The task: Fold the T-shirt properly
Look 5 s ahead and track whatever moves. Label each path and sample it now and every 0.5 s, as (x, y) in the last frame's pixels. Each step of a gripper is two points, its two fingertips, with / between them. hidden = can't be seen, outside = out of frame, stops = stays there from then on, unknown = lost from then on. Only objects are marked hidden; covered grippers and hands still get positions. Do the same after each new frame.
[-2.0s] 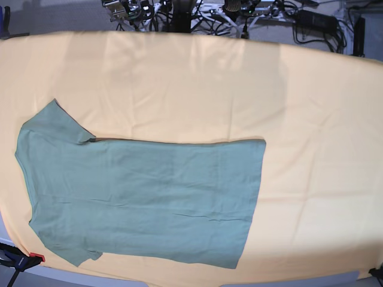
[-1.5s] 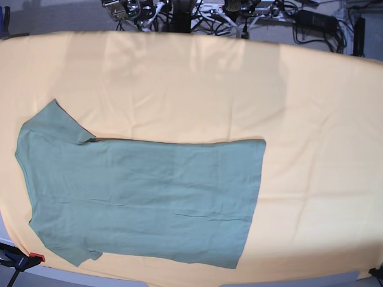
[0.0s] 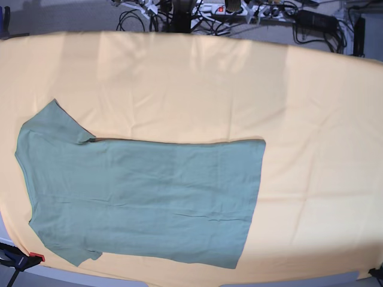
robot's left gripper: outside outside outside (267, 2)/(267, 2) (275, 32)/(275, 32) (283, 82)/(283, 81) (290, 128)/(290, 128) (272, 154)/(267, 129) (245, 167)/(244, 149) (245, 158)/(245, 157) (244, 159)/(244, 158)
robot's right gripper: outside outside outside outside (97, 22)/(96, 22) (80, 89)/(79, 90) (76, 120)/(75, 120) (83, 118)/(74, 123) (84, 113)/(67, 126) (64, 106)/(48, 121) (64, 105)/(49, 119)

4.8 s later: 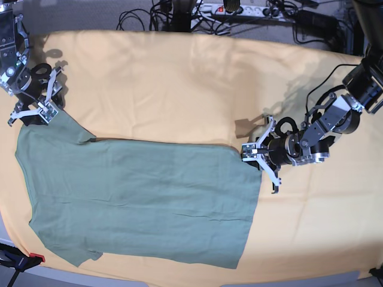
green T-shirt: (135, 194) (135, 195) (136, 192) (138, 179) (144, 157) (147, 136) (147, 128) (147, 128) (147, 131) (148, 137) (148, 143)
robot's left gripper: (244, 158)/(244, 157) (245, 159)/(245, 158) (251, 156)/(251, 155) (255, 137)/(255, 135) (270, 108)/(270, 106) (272, 84)/(272, 83) (271, 79)/(271, 77) (272, 75)/(272, 73) (263, 94)/(263, 92) (251, 116)/(251, 114) (253, 126)/(253, 125)
robot's right gripper: (62, 112)/(47, 126) (52, 114)/(51, 115) (49, 117)/(48, 118) (46, 90)/(45, 91) (44, 72)/(43, 73) (51, 48)/(50, 49) (48, 36)/(47, 37) (53, 40)/(52, 41) (55, 75)/(54, 76) (45, 100)/(44, 101) (38, 110)/(37, 111)

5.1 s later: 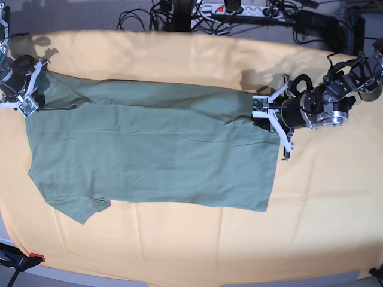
robot's left gripper: (255, 127)/(255, 126) (257, 146)/(257, 144) (259, 150)/(259, 148) (257, 147)/(256, 131) (271, 157)/(269, 133) (274, 145)/(274, 120) (272, 144)/(272, 120) (272, 144)/(272, 120) (265, 122)/(267, 100) (268, 119)/(272, 98) (263, 128)/(266, 107)
robot's right gripper: (38, 111)/(37, 111) (38, 113)/(37, 114) (36, 118)/(35, 118) (39, 118)/(31, 124) (54, 110)/(42, 123) (50, 74)/(39, 88) (43, 76)/(32, 90) (46, 79)/(34, 94) (36, 91)/(35, 92) (40, 85)/(29, 96) (39, 85)/(29, 97)

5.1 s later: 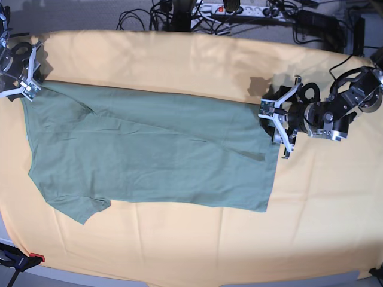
green T-shirt: (147, 148) (147, 148) (147, 148) (147, 148) (148, 147) (148, 147) (148, 147) (148, 147) (149, 148) (148, 142) (146, 121)
robot's left gripper: (263, 128)/(266, 107) (261, 128)/(264, 108) (263, 124)/(263, 123) (260, 128)/(260, 127) (271, 119)/(271, 118) (271, 119)/(272, 117) (271, 118)/(271, 117) (271, 118)/(271, 117) (271, 118)/(271, 117) (272, 122)/(272, 121) (277, 90)/(278, 89)
robot's right gripper: (39, 85)/(29, 97) (39, 85)/(29, 97) (35, 89)/(28, 97) (31, 89)/(31, 89) (32, 75)/(31, 76) (32, 74)/(18, 91) (36, 78)/(22, 94) (39, 77)/(25, 92) (36, 87)/(34, 89) (31, 83)/(29, 86) (25, 64)/(24, 66)

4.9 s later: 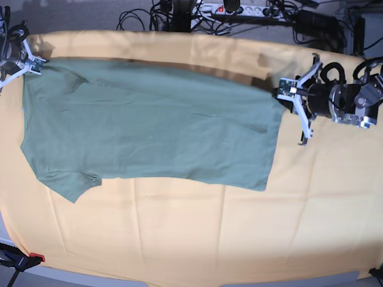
green T-shirt: (145, 124) (147, 110) (148, 107) stops
robot's left gripper: (275, 97)/(275, 96) (276, 75)/(276, 74) (276, 67)/(276, 66) (276, 78)/(279, 57) (279, 106)/(279, 82) (313, 212)/(300, 203) (296, 177)/(288, 179) (258, 161)/(251, 162) (253, 152)/(247, 151) (248, 165)/(248, 165) (249, 168)/(249, 168)
robot's right gripper: (25, 65)/(24, 67) (27, 51)/(26, 53) (27, 47)/(25, 50) (28, 39)/(20, 56) (23, 69)/(12, 86) (18, 91)/(5, 107) (18, 102)/(4, 117) (19, 104)/(5, 119) (21, 104)/(7, 119) (19, 128)/(2, 140) (32, 156)/(17, 161)

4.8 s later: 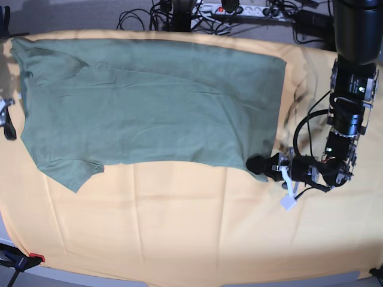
green T-shirt: (148, 105) (148, 105) (148, 108) (149, 118) (150, 127) (151, 132) (152, 130) (153, 128) (154, 129) (155, 132) (154, 133)
robot's left gripper: (249, 166)/(249, 166) (249, 168)/(248, 168) (249, 168)/(249, 168) (249, 167)/(249, 167) (257, 198)/(257, 197) (259, 200)/(259, 200) (253, 187)/(253, 187) (247, 185)/(247, 185) (251, 192)/(251, 192) (260, 201)/(260, 201) (260, 201)/(259, 201)
robot's right gripper: (14, 142)/outside (39, 176)/(26, 174) (47, 176)/(35, 171) (49, 176)/(48, 175) (46, 182)/(45, 182) (43, 199)/(41, 198) (52, 168)/(50, 168) (42, 162)/(40, 163) (40, 163)/(39, 163) (39, 172)/(37, 172) (36, 178)/(34, 179)

